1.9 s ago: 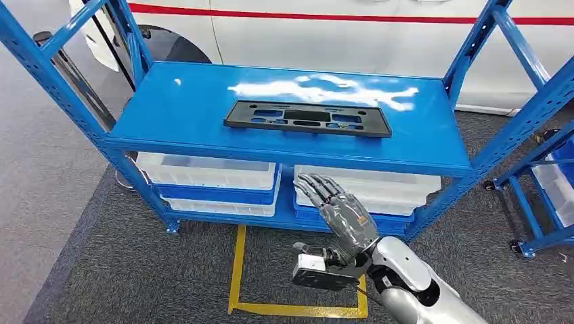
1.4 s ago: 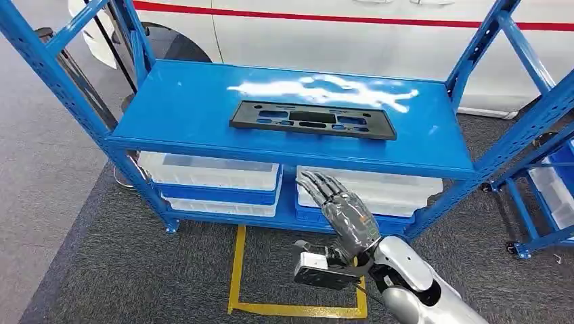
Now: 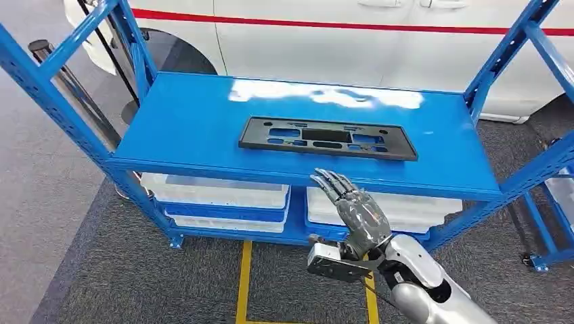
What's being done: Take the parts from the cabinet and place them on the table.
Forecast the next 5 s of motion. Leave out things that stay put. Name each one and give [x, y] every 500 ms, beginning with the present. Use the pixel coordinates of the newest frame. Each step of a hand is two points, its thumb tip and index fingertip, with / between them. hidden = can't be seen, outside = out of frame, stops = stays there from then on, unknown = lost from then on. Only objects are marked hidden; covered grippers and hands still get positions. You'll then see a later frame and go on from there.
black license plate holder: [328, 138] [339, 146] [350, 153] [349, 159] [358, 165] [360, 169] [352, 173] [352, 177] [354, 179] stops
right robot hand: [310, 237]/[311, 176] [334, 206]/[340, 153] [344, 192]/[349, 142] [354, 189]/[362, 142] [357, 195]/[364, 150] [358, 195]/[365, 150] [345, 202]/[352, 158] [331, 210]/[328, 167] [333, 212]/[326, 163] [339, 209]/[334, 158] [341, 206]/[339, 169]

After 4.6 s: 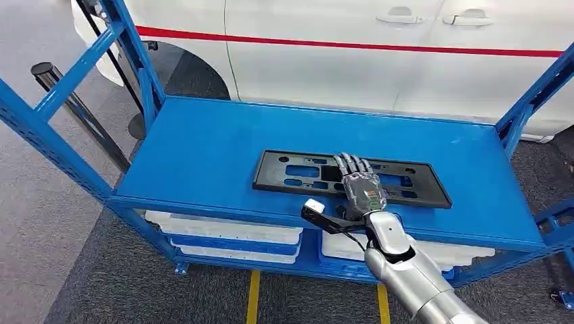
black license plate holder: [352, 178] [352, 183] [351, 188] [350, 189] [347, 170] [352, 166] [367, 183] [343, 175] [350, 184] [375, 205] [369, 194]
right robot hand: [340, 208]/[335, 157] [341, 206]/[340, 173] [342, 206]/[343, 186] [344, 208]/[344, 188] [357, 202]/[356, 176] [374, 202]/[370, 172] [392, 218]/[384, 187] [371, 209]/[362, 178] [378, 219]/[368, 188] [401, 240]/[391, 209] [396, 228]/[386, 196]

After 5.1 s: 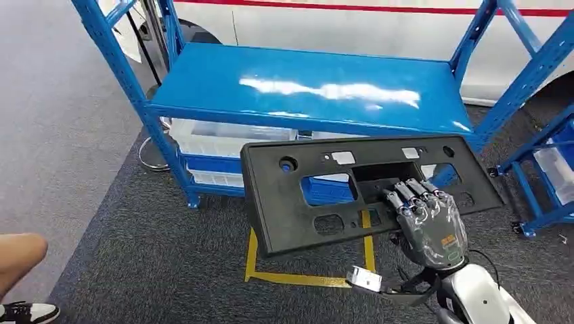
black license plate holder: [368, 191] [361, 186] [371, 181] [374, 179] [376, 181] [371, 178] [365, 180] [382, 195] [406, 213] [425, 226] [439, 228]
right robot hand: [395, 226]/[385, 192] [388, 223]/[378, 191] [396, 221]/[386, 188] [397, 220]/[387, 187] [398, 224]/[388, 191] [392, 222]/[383, 189] [385, 223]/[376, 190] [401, 241]/[394, 208] [424, 264]/[419, 229] [441, 276]/[437, 240] [451, 280]/[447, 243]

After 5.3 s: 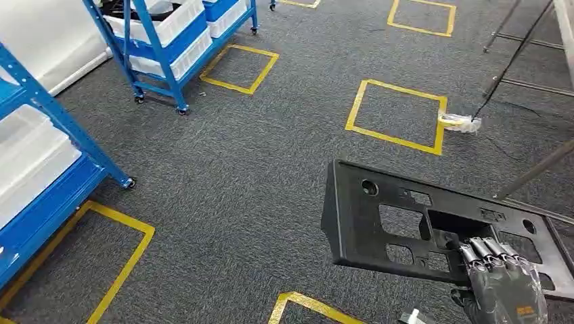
black license plate holder: [447, 229] [509, 211] [546, 202] [556, 190] [562, 176] [568, 162] [566, 178] [561, 200] [554, 202] [558, 199] [561, 196]
right robot hand: [457, 282]/[453, 245] [533, 283]/[533, 248] outside outside outside outside outside outside [549, 231]/[570, 202] [498, 230]/[526, 186] [447, 229]/[482, 170]

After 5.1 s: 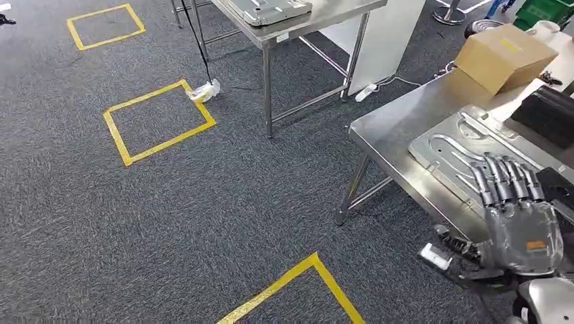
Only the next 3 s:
black license plate holder: [561, 195] [565, 219] [569, 238] hidden hidden hidden hidden
right robot hand: [437, 229]/[474, 166] [406, 253]/[436, 198] [382, 272]/[406, 223] outside outside outside outside

